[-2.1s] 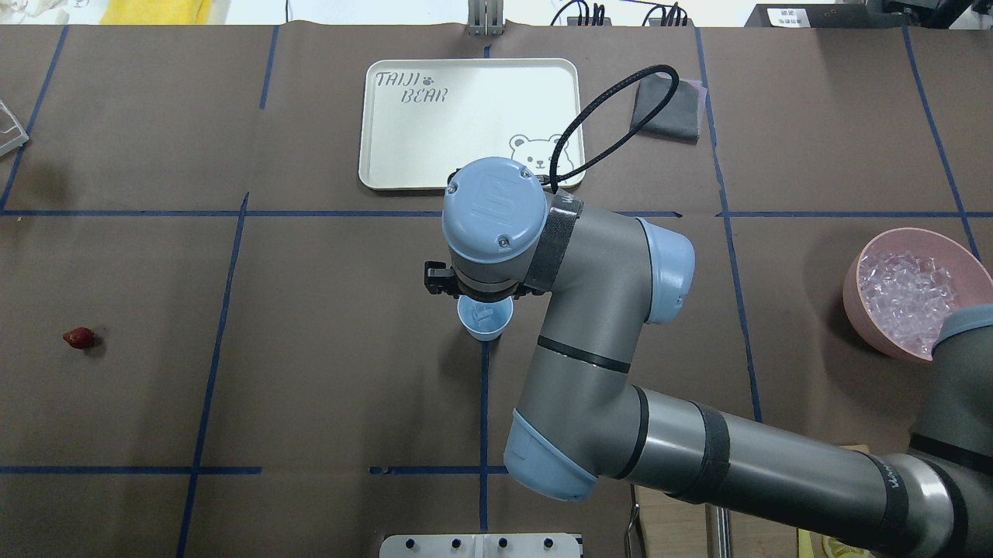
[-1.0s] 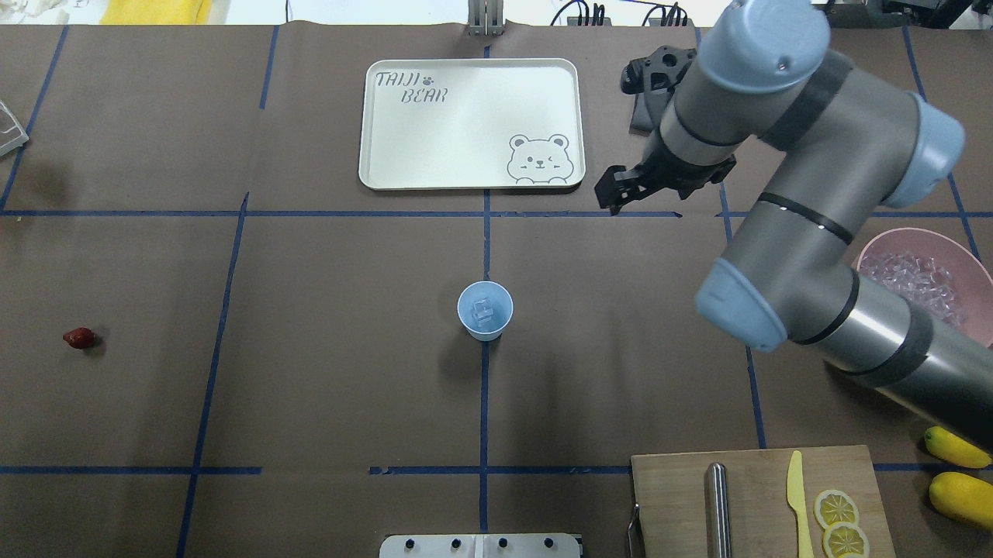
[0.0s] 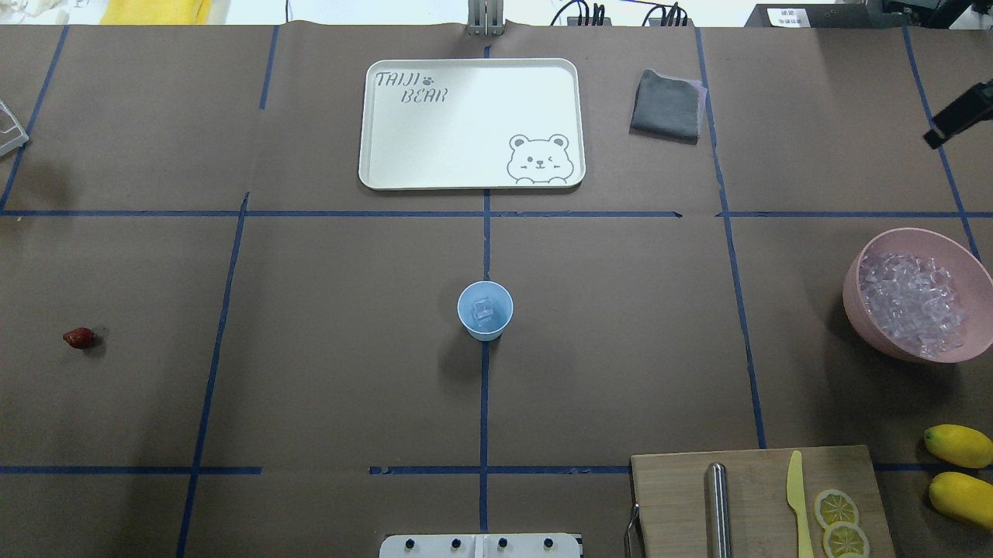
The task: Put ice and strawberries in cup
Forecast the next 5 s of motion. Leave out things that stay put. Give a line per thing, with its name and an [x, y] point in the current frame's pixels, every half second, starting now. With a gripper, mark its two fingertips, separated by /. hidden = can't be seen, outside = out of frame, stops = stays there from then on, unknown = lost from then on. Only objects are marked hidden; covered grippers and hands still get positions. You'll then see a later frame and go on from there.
red strawberry: [81, 338] [81, 338] [81, 338] [81, 338] [81, 338] [81, 338] [81, 338] [81, 338] [81, 338] [103, 323] [137, 301]
robot's left gripper: outside outside outside outside outside outside/[45, 272] [25, 296]/[83, 300] [51, 319]/[107, 323] [63, 325]/[100, 327] [80, 320]/[100, 322] [86, 302]/[107, 303]
robot's right gripper: [932, 145]/[988, 119] outside outside stops

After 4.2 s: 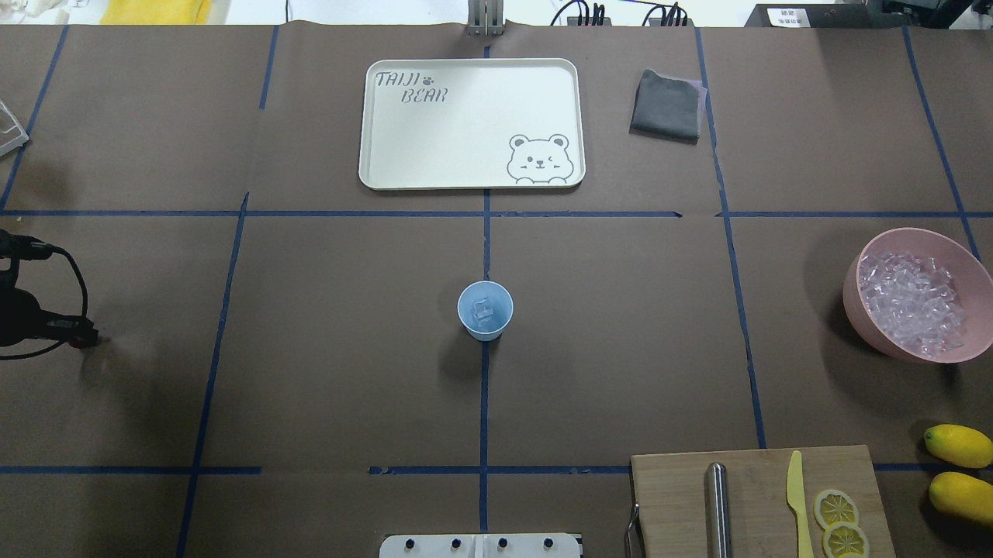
red strawberry: [81, 338] [115, 316] [149, 293] [183, 271] [294, 285] [386, 273] [443, 278] [477, 293] [496, 310] [484, 322] [484, 322]
robot's left gripper: [73, 325]/[95, 327] [84, 314]/[104, 316] [92, 296]/[114, 297] [173, 259]/[197, 260] [291, 274]/[315, 274] [376, 260]/[400, 258] [436, 264]/[459, 261] [464, 286]/[487, 283] [480, 284]/[508, 280] [452, 278]/[516, 271] [311, 244]/[378, 250]

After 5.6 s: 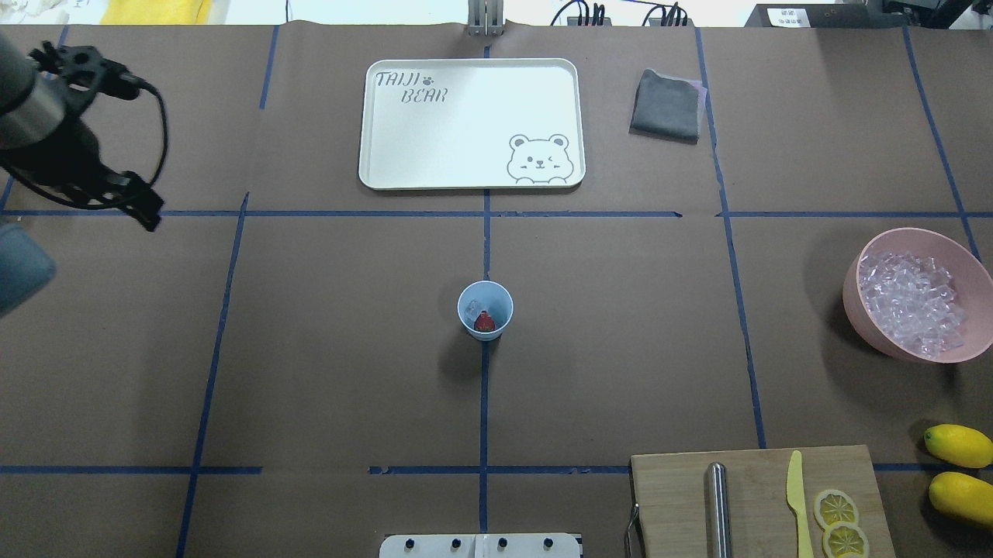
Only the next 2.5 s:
robot's left gripper: [91, 194]/[155, 216] outside outside outside stops

